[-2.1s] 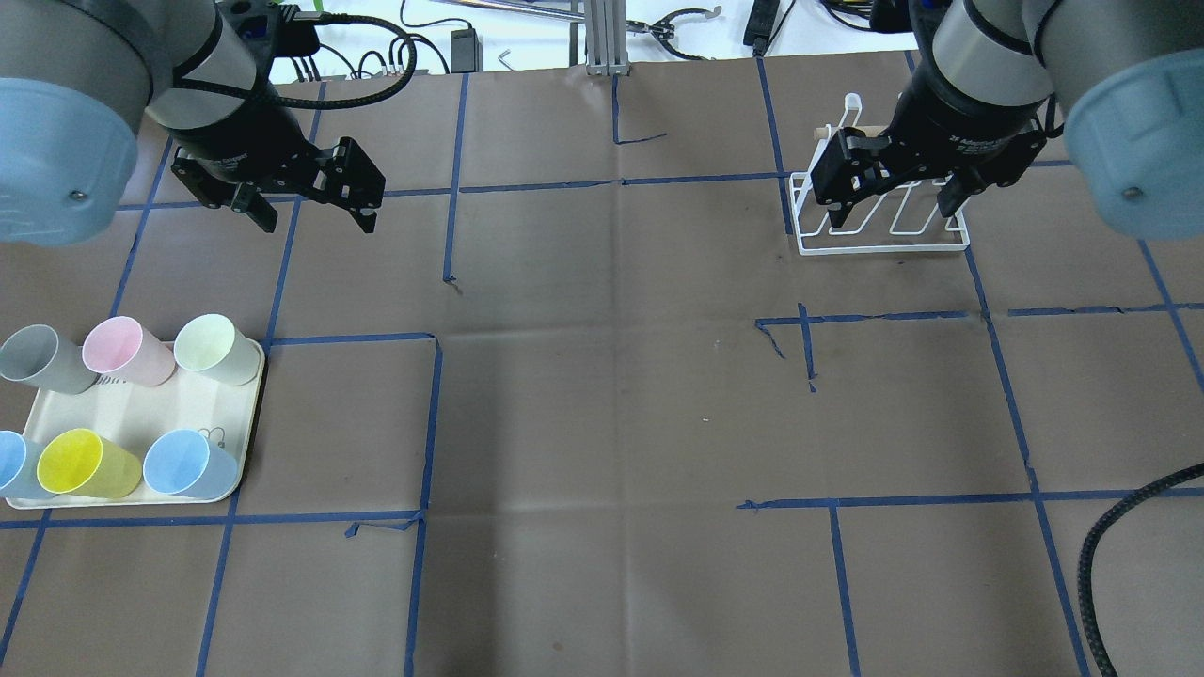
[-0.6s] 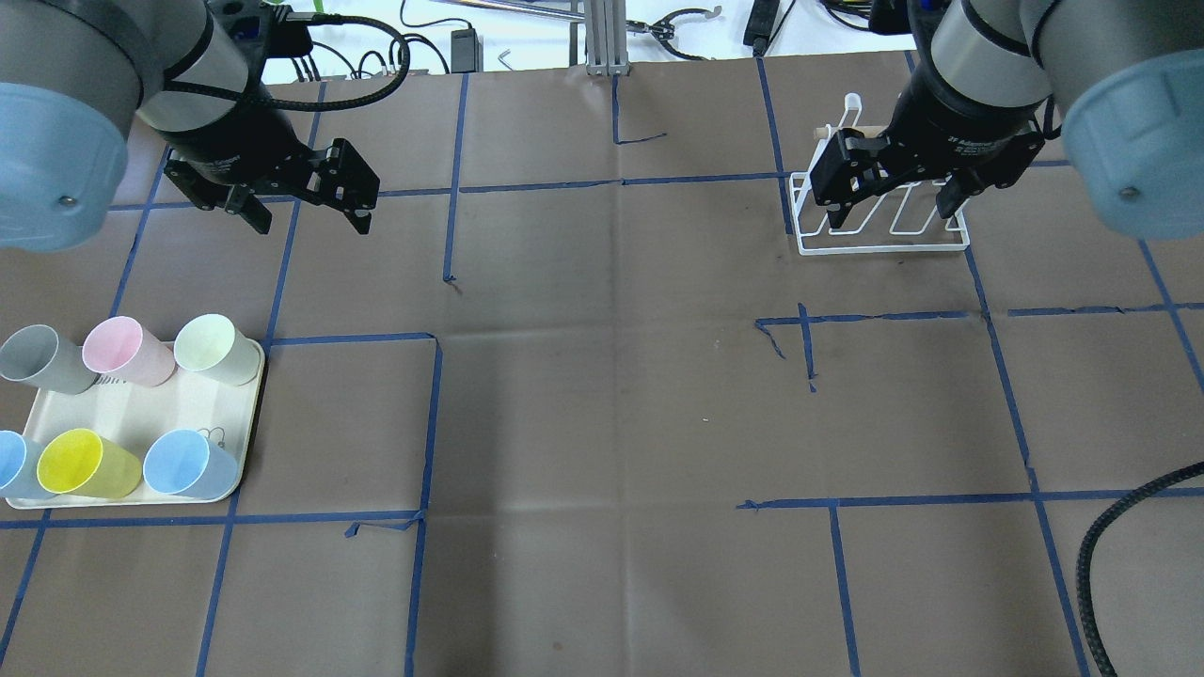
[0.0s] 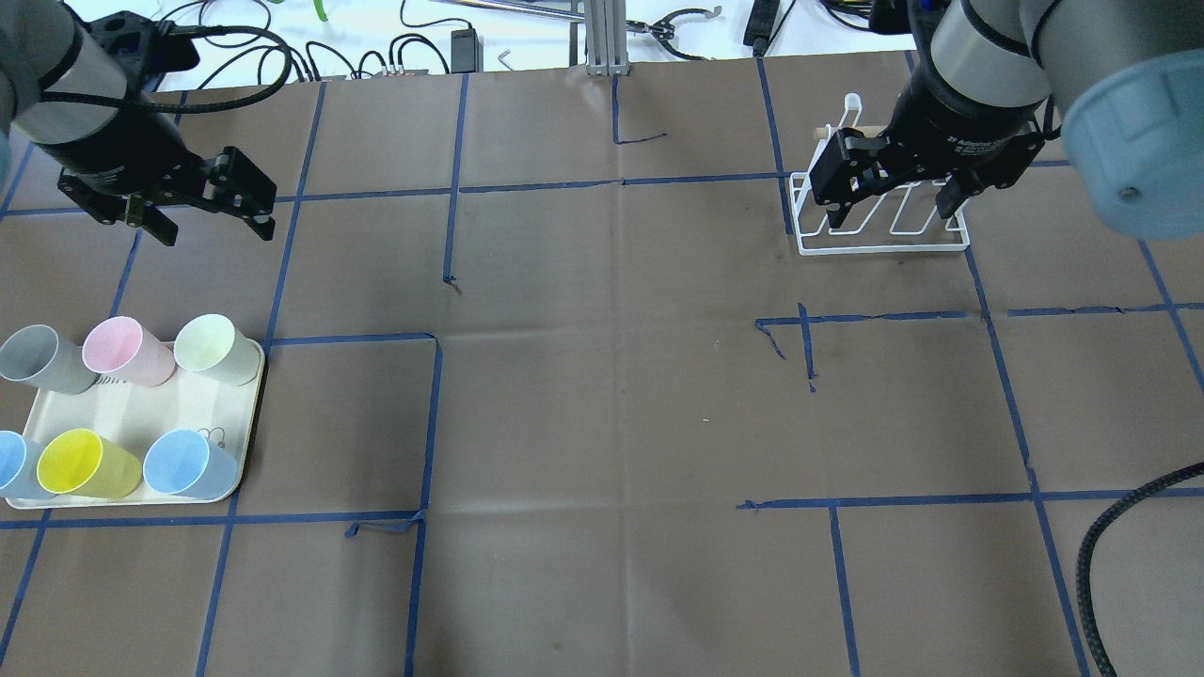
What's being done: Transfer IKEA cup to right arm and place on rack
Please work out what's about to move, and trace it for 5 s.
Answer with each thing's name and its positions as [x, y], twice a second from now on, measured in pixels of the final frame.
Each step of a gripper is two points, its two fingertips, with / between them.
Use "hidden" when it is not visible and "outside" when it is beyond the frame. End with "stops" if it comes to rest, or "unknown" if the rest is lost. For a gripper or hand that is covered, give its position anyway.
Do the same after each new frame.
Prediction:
white plastic cup: [218, 352] [218, 352] [218, 352] [218, 352] [218, 352] [218, 352] [208, 355] [170, 318] [160, 249] [240, 131] [388, 95]
robot's left gripper: [176, 238]/[266, 233] [98, 251]/[183, 245] [140, 261]/[214, 255] [194, 317]/[262, 313] [213, 346]/[278, 345] [197, 354]/[259, 353] [214, 352]/[238, 351] [201, 325]/[203, 325] [154, 241]/[156, 241] [252, 121]/[254, 121] [398, 85]/[400, 85]
robot's right gripper: [835, 220]/[934, 213] [830, 219]/[930, 215] [821, 218]/[920, 218] [820, 219]/[920, 219] [820, 220]/[920, 220] [820, 221]/[919, 221] [820, 222]/[919, 221] [819, 222]/[917, 222] [795, 193]/[888, 195] [740, 142]/[823, 157] [694, 94]/[758, 145]

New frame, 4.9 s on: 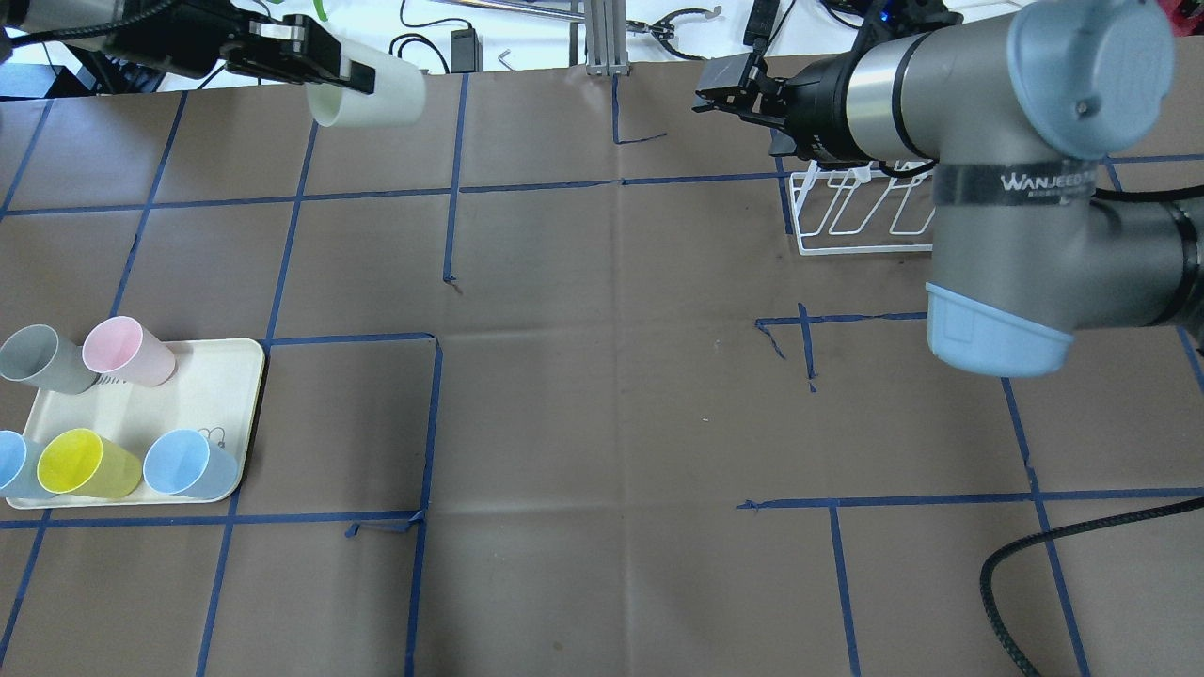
white plastic cup: [367, 88] [464, 122] [508, 159] [543, 191] [554, 206] [556, 212] [557, 213] [556, 213] [554, 213] [552, 213] [559, 205]
robot's left gripper: [372, 84]/[374, 84] [469, 132]/[471, 132] [509, 177]/[510, 177] [552, 214]/[554, 215] [559, 226]/[560, 227] [560, 232]/[561, 233] [560, 233]/[562, 234] [560, 232]/[561, 233] [560, 231]/[561, 232] [553, 223]/[562, 230] [506, 205]/[555, 235]
robot's right gripper: [700, 102]/[769, 145] [671, 75]/[706, 157] [677, 105]/[683, 195] [670, 120]/[675, 210] [639, 161]/[649, 248] [613, 171]/[622, 260] [580, 164]/[593, 252] [558, 153]/[574, 240] [553, 163]/[566, 235] stops

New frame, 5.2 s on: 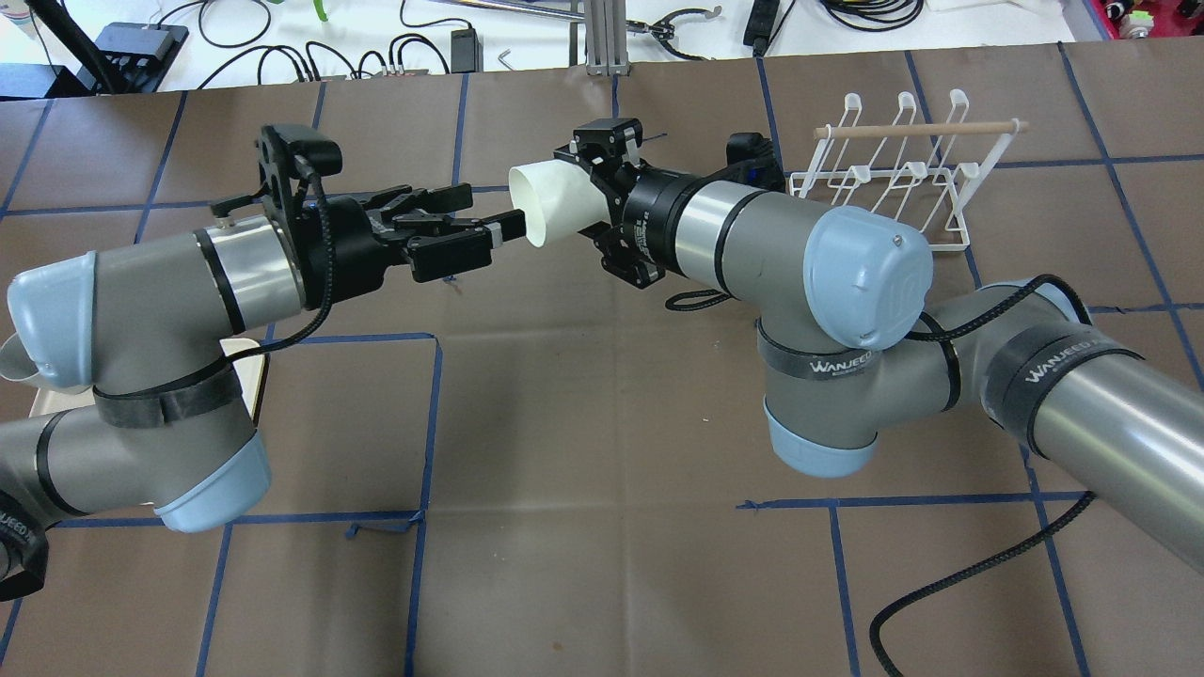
white plastic cup: [564, 199] [666, 137] [767, 74] [821, 51] [846, 52] [863, 59] [853, 83] [842, 116] stops
robot's left gripper: [473, 193]/[522, 218] [356, 166]/[410, 167] [274, 154]/[341, 132] [278, 173]/[363, 156] [243, 215]/[343, 205] [152, 286]/[256, 284] [62, 398]/[154, 401] [70, 435]/[153, 438] [141, 460]/[215, 463] [165, 475]/[234, 476] [174, 478]/[223, 479]
robot's right gripper: [566, 152]/[580, 216] [680, 74]/[699, 133] [763, 21]/[801, 59] outside/[885, 5] [848, 5]/[902, 10] [838, 38]/[890, 40] [835, 55]/[886, 56] [827, 64]/[893, 67] [828, 51]/[897, 54] [830, 6]/[905, 14] [818, 9]/[891, 36]

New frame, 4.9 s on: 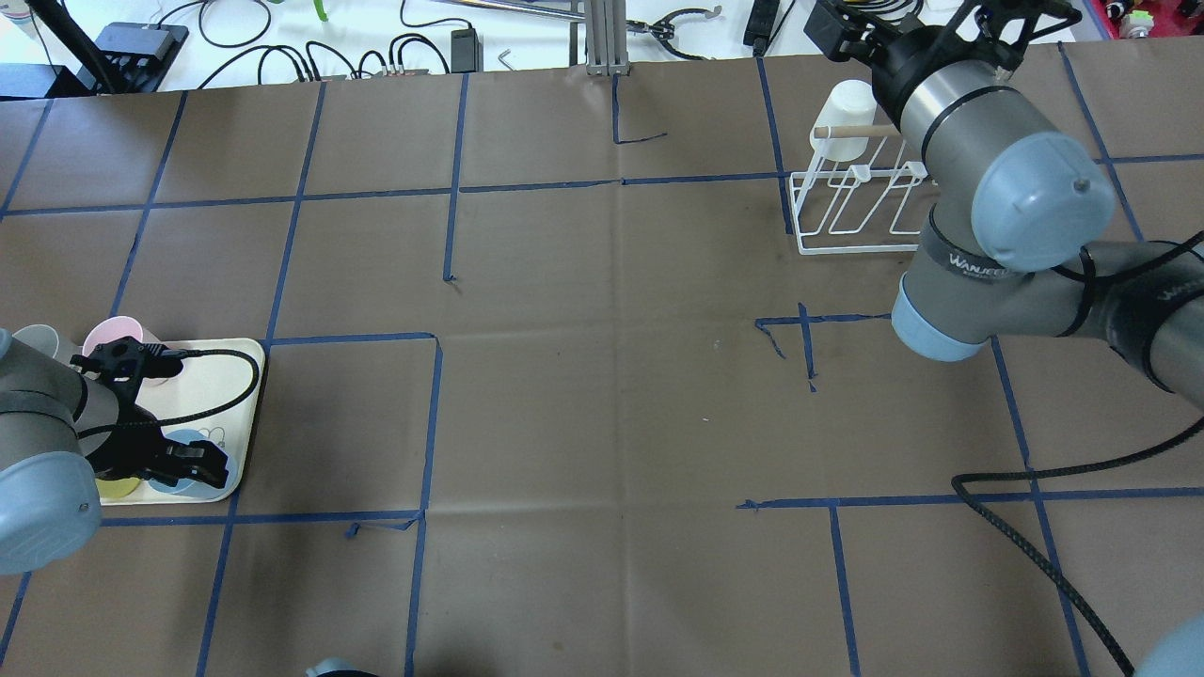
light blue plastic cup: [181, 463] [155, 450] [107, 403] [111, 263] [226, 114] [351, 76] [462, 88] [530, 140] [538, 142] [542, 144] [547, 146]
robot's left gripper: [169, 477]/[228, 478] [189, 469]/[191, 469] [124, 403]/[127, 403] [91, 263]/[94, 263] [225, 103]/[227, 103] [360, 33]/[362, 33] [460, 105]/[462, 105] [531, 168]/[532, 169] [537, 169]/[539, 170] [544, 172]/[546, 174] [548, 175]/[550, 176]
robot's right gripper: [824, 1]/[899, 24] [761, 54]/[822, 93] [723, 87]/[758, 150] [712, 104]/[722, 181] [722, 104]/[717, 187] [722, 105]/[717, 188] [721, 105]/[717, 188] [721, 105]/[717, 188] [693, 124]/[693, 207] [628, 128]/[634, 214] [594, 123]/[603, 211]

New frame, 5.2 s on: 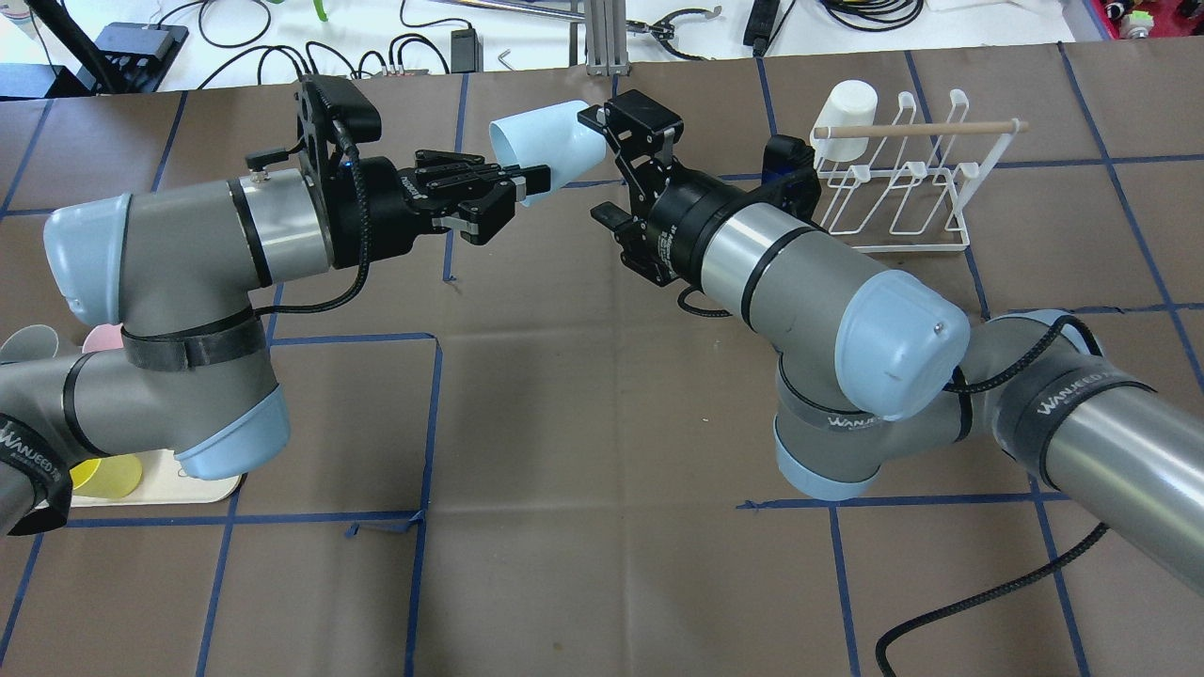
light blue plastic cup: [549, 147] [549, 147] [549, 147] [549, 148] [549, 149] [549, 149] [552, 147] [588, 115] [699, 63] [816, 21] [917, 8]
robot's left gripper: [549, 175]/[550, 176] [550, 175]/[551, 176] [550, 175]/[551, 177] [550, 175]/[551, 176] [549, 174]/[551, 176] [544, 170]/[554, 177] [501, 153]/[548, 182] [388, 126]/[439, 139] [314, 133]/[378, 121] [276, 170]/[358, 156] [257, 212]/[350, 202]
robot's right gripper: [588, 115]/[598, 203] [570, 94]/[582, 181] [562, 79]/[574, 166] [559, 81]/[571, 164] [556, 92]/[566, 155] [555, 94]/[565, 153] [555, 94]/[565, 153] [591, 61]/[602, 120] outside/[728, 41] outside outside

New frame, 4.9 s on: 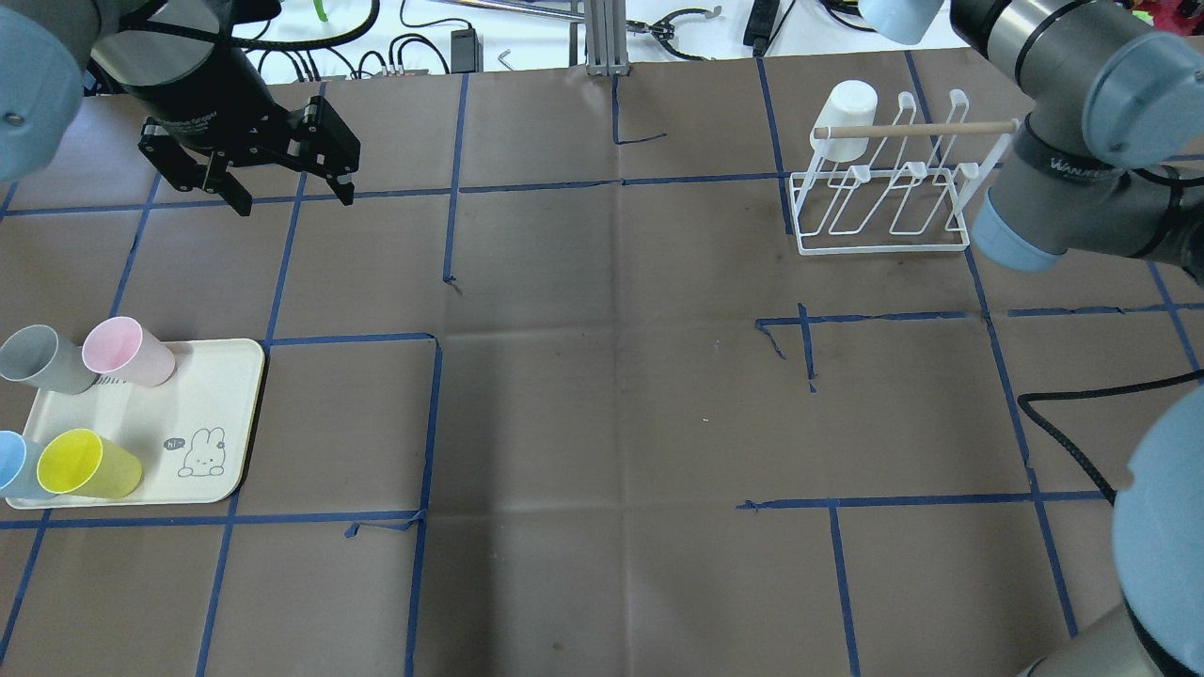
light blue plastic cup: [905, 4] [960, 27] [970, 49] [972, 73] [965, 94] [954, 113] [950, 120] [950, 120] [950, 120] [950, 120] hidden
robot's left gripper: [254, 208]/[347, 198] [281, 221]/[374, 213] [288, 222]/[380, 215] [284, 218]/[377, 210] [278, 214]/[371, 206] [279, 215]/[371, 208] [275, 226]/[368, 215] stops
robot's right gripper: outside outside [948, 11]/[996, 8] [948, 37]/[995, 36] [952, 50]/[1005, 49] [949, 47]/[1017, 48] [961, 14]/[1034, 14] outside/[1027, 0] [883, 57]/[966, 64] [854, 169]/[949, 175] [816, 218]/[917, 221]

